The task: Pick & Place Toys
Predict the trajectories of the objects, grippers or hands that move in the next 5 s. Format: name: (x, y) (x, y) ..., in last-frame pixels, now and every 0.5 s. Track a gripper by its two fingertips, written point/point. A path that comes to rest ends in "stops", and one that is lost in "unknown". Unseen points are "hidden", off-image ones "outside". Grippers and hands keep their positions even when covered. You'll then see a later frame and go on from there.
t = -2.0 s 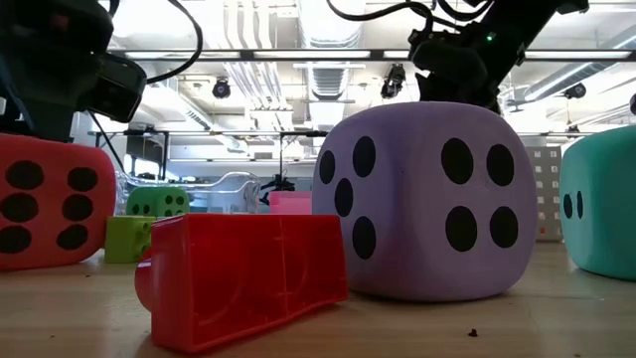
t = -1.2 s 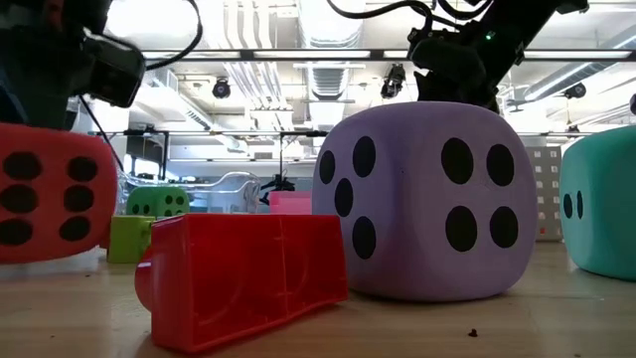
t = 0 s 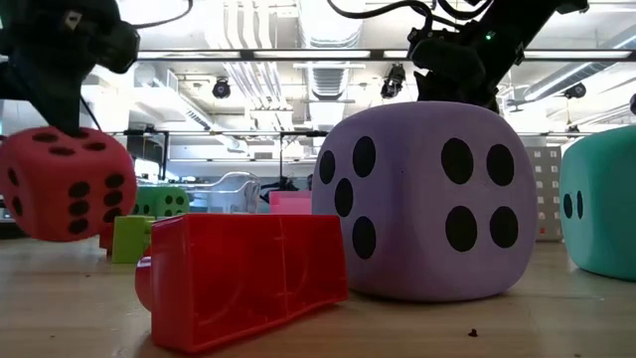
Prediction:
red foam die: (66, 184) (79, 193) (83, 198) (98, 197) (102, 197) (92, 186) (112, 153) (123, 144) (130, 151) (141, 153) (147, 155)
robot's left gripper: (71, 139)/(71, 139) (80, 149)/(84, 145) (81, 179)/(95, 166) (88, 195)/(105, 173) (92, 195)/(102, 181) (98, 176)/(105, 164) (124, 125)/(128, 118) (134, 115)/(137, 113) (141, 122)/(142, 122) (154, 126)/(155, 125) (157, 128)/(158, 129)

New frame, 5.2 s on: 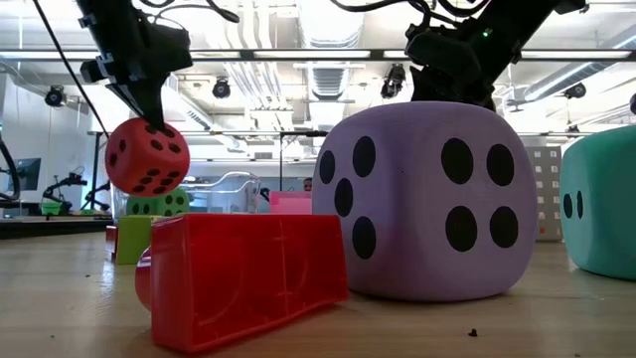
red foam die: (147, 157) (168, 148) (189, 140) (206, 143) (213, 167) (211, 189) (210, 197) (208, 201) (206, 205) (201, 209) (201, 210)
green foam die: (158, 212) (158, 212) (158, 212) (158, 212) (158, 212) (157, 212) (155, 212) (153, 212) (151, 212) (145, 212) (145, 212)
robot's left gripper: (160, 128)/(161, 128) (177, 113)/(178, 113) (195, 116)/(196, 116) (206, 118)/(207, 118) (222, 146)/(223, 146) (220, 171)/(221, 171) (217, 180)/(217, 180) (218, 185)/(218, 185) (219, 187)/(219, 187) (214, 188)/(223, 190) (211, 185)/(230, 188)

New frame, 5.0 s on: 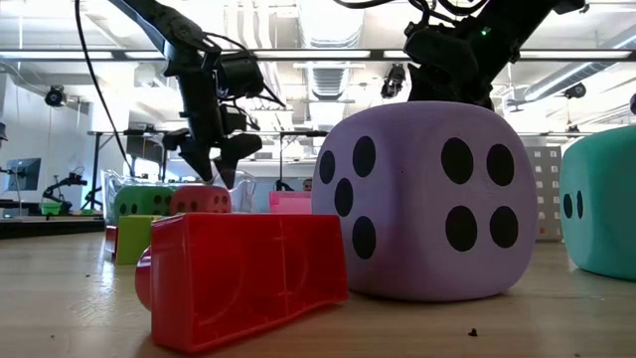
small wooden block: hidden hidden hidden hidden hidden hidden hidden (148, 231) (151, 206) (190, 129) (213, 83)
robot's left gripper: (211, 185)/(230, 188) (206, 162)/(228, 161) (184, 158)/(187, 158) (150, 199)/(130, 211) (162, 205)/(137, 218) (161, 223)/(136, 236) (157, 234)/(131, 247) (148, 238)/(138, 243) (155, 215)/(147, 217) (195, 144)/(189, 141) (258, 29)/(256, 21)
robot's right gripper: (398, 140)/(418, 149) (398, 140)/(418, 149) (398, 140)/(418, 149) (398, 140)/(418, 149) (398, 140)/(418, 149) (398, 139)/(418, 149) (398, 139)/(417, 149) (398, 139)/(417, 149) (379, 123)/(401, 139) (330, 41)/(347, 72) outside/(328, 26)

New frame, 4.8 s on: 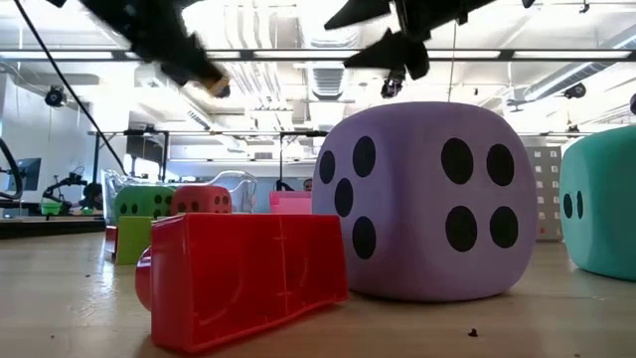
small wooden block: (213, 83) hidden hidden hidden hidden hidden hidden hidden (450, 94) hidden hidden
robot's left gripper: (227, 84)/(223, 78) outside outside outside outside outside outside (226, 75)/(237, 52) (217, 90)/(226, 72) (214, 93)/(224, 76) (214, 93)/(223, 77)
robot's right gripper: (324, 27)/(342, 62) outside outside outside outside outside outside (344, 5)/(348, 11) (443, 109)/(450, 112) (454, 153)/(461, 154) (486, 186)/(488, 187)

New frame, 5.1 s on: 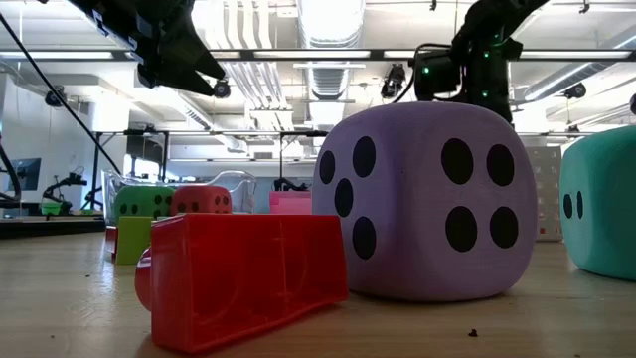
robot's left gripper: (214, 93)/(223, 77) (214, 93)/(224, 77) (214, 93)/(224, 77) (214, 93)/(224, 77) (214, 94)/(223, 77) (214, 94)/(224, 77) (216, 117)/(221, 97) (187, 164)/(202, 145) (181, 206)/(203, 200) (183, 216)/(206, 212) (176, 244)/(200, 248)
robot's right gripper: (488, 190)/(490, 192) (483, 198)/(485, 200) (483, 198)/(484, 200) (484, 198)/(486, 201) (479, 194)/(481, 199) (474, 180)/(475, 185) (478, 147)/(481, 152) (461, 114)/(461, 123) (444, 104)/(444, 113) (452, 123)/(451, 129) (453, 124)/(452, 131)

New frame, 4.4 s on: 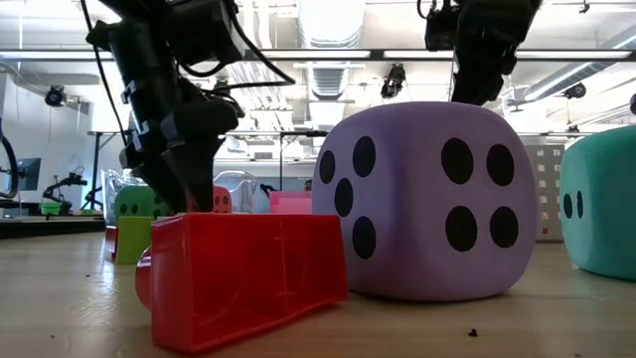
small wooden block: hidden hidden hidden hidden (257, 151) (270, 68) (276, 29) hidden hidden hidden hidden
robot's left gripper: (185, 215)/(208, 211) (176, 243)/(200, 246) (181, 246)/(189, 249) (243, 210)/(250, 210) (272, 144)/(278, 138) (290, 73)/(295, 55) (290, 38)/(293, 15) outside outside outside outside
robot's right gripper: (452, 119)/(451, 127) (453, 124)/(452, 131) (449, 122)/(449, 129) (416, 100)/(416, 110) (354, 38)/(358, 50) (335, 37)/(335, 48) outside/(330, 13) outside/(329, 11) outside/(331, 4) outside outside

